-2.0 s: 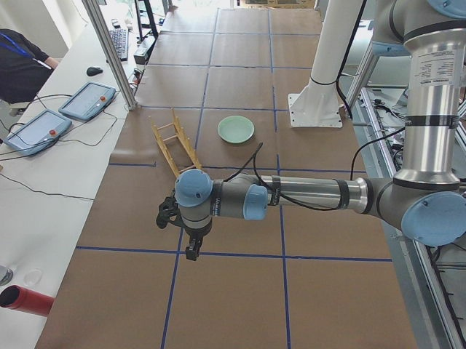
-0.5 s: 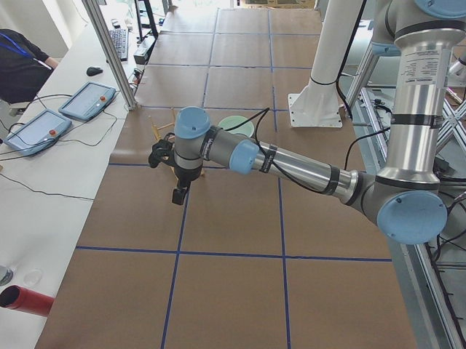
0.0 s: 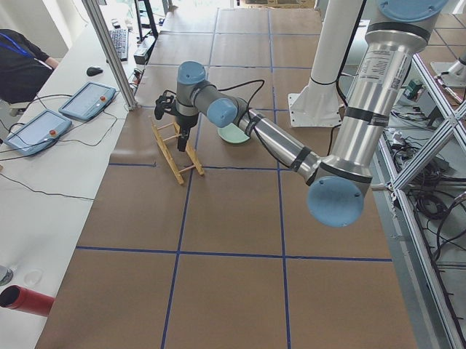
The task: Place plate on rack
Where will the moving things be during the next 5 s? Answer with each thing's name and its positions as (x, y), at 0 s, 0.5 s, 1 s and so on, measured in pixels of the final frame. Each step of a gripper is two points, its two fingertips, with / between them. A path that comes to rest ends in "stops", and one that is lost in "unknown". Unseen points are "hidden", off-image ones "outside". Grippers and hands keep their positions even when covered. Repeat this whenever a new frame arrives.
light green plate: (236, 129) (236, 129) (236, 129) (236, 129) (236, 129) (236, 129) (226, 117) (210, 97) (194, 76) (178, 82) (163, 92)
robot's left gripper: (182, 150)/(187, 132) (200, 120)/(200, 105) (212, 115)/(209, 105) (223, 121)/(220, 115) (230, 121)/(229, 118) (232, 121)/(231, 119) (233, 117)/(233, 116) (224, 92)/(224, 92) (194, 58)/(194, 58) (170, 51)/(170, 51) (160, 68)/(160, 68)

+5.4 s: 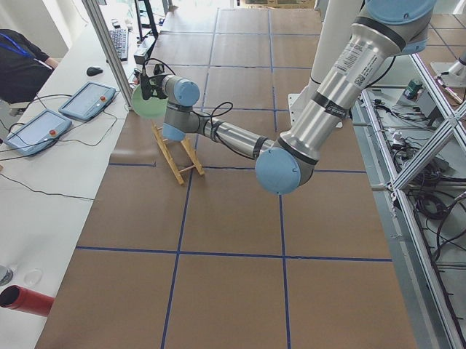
light green plate: (151, 100) (153, 106) (156, 111) (160, 115) (161, 116) stops
robot's left gripper: (154, 79)/(154, 79) (152, 88)/(152, 87) (158, 91)/(158, 90) (161, 97)/(161, 96) (161, 100)/(161, 98) (164, 109)/(162, 90) (171, 127)/(169, 107) (174, 169)/(179, 150) (182, 223)/(193, 201) (194, 251)/(204, 226) (198, 261)/(208, 236)

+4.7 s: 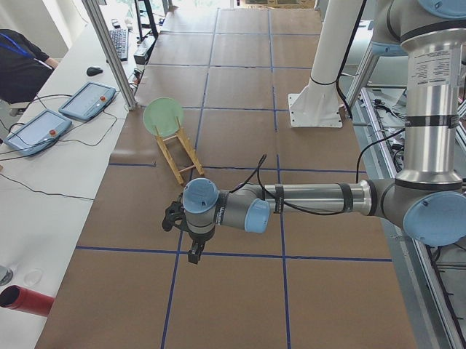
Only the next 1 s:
robot's left gripper: (197, 257)/(207, 233) (197, 265)/(207, 239) (189, 275)/(200, 251)

